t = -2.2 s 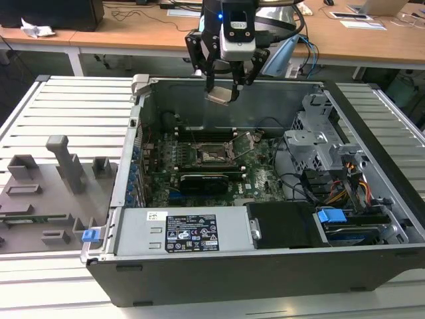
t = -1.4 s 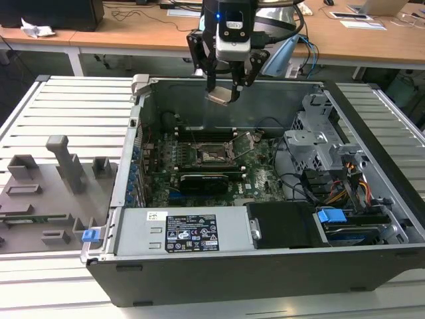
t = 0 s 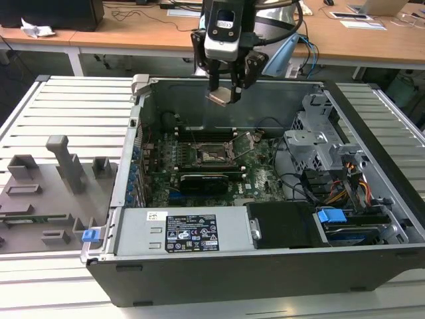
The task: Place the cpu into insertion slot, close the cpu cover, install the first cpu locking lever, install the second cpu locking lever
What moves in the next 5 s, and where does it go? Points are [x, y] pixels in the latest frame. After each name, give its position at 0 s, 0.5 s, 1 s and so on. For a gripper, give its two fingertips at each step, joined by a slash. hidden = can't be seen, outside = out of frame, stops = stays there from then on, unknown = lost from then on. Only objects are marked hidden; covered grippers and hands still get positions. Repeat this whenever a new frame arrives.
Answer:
silver square CPU: [219, 96] [220, 97] [220, 98] [220, 99] [220, 100] [220, 101] [220, 103] [220, 104] [220, 105] stops
gripper: [233, 103]/[215, 94] [233, 104]/[216, 94] [233, 105]/[216, 94] [233, 107]/[218, 96] [232, 109]/[219, 96] [232, 111]/[220, 98] [231, 113]/[220, 100] [231, 114]/[221, 100] [231, 115]/[222, 101] stops

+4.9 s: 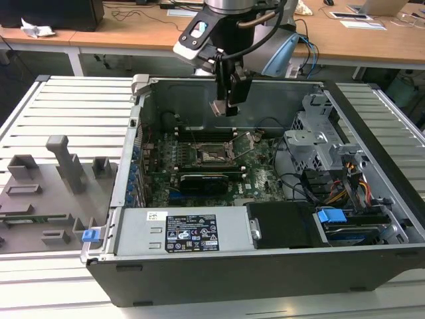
silver square CPU: [220, 108] [219, 109] [219, 110] [219, 112] [219, 113] [219, 116] [218, 118] [218, 120] [217, 122] [217, 124] [216, 127]
gripper: [230, 117]/[222, 103] [230, 118]/[222, 104] [230, 120]/[222, 106] [229, 121]/[222, 108] [229, 123]/[222, 109] [228, 125]/[223, 111] [227, 128]/[222, 114] [227, 130]/[222, 116] [226, 132]/[222, 117] [226, 134]/[221, 120] [225, 136]/[221, 122]

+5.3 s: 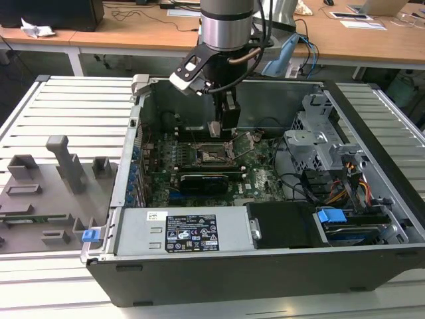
silver square CPU: [216, 130] [216, 132] [216, 135] [215, 138] [215, 139] [215, 140] [215, 141] [215, 142] [214, 143] stops
gripper: [225, 139]/[221, 125] [224, 142]/[221, 128] [223, 145]/[221, 130] [223, 148]/[220, 134] [222, 149]/[220, 135] [222, 150]/[220, 136] [222, 151]/[220, 137] [222, 152]/[220, 138] [222, 154]/[219, 140] [220, 154]/[218, 140] [218, 155]/[216, 141]

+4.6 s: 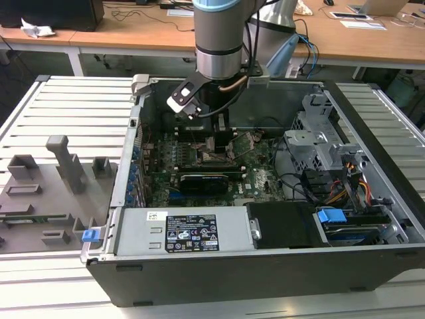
silver square CPU: [213, 144] [212, 146] [211, 147] [211, 149] [211, 150] stops
gripper: [220, 154]/[218, 140] [218, 155]/[216, 141] [216, 157]/[214, 143] [215, 159]/[214, 145] [215, 160]/[214, 146] stops

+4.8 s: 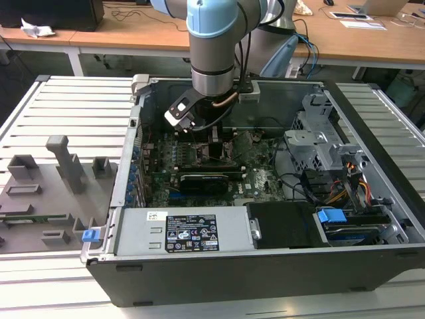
gripper: [214, 163]/[213, 147] [214, 162]/[213, 147] [215, 161]/[213, 145] [215, 154]/[215, 151] [215, 152]/[215, 151] [215, 151]/[215, 151] [215, 150]/[215, 150] [215, 149]/[215, 149] [215, 148]/[215, 148] [215, 146]/[215, 146] [220, 146]/[220, 146]

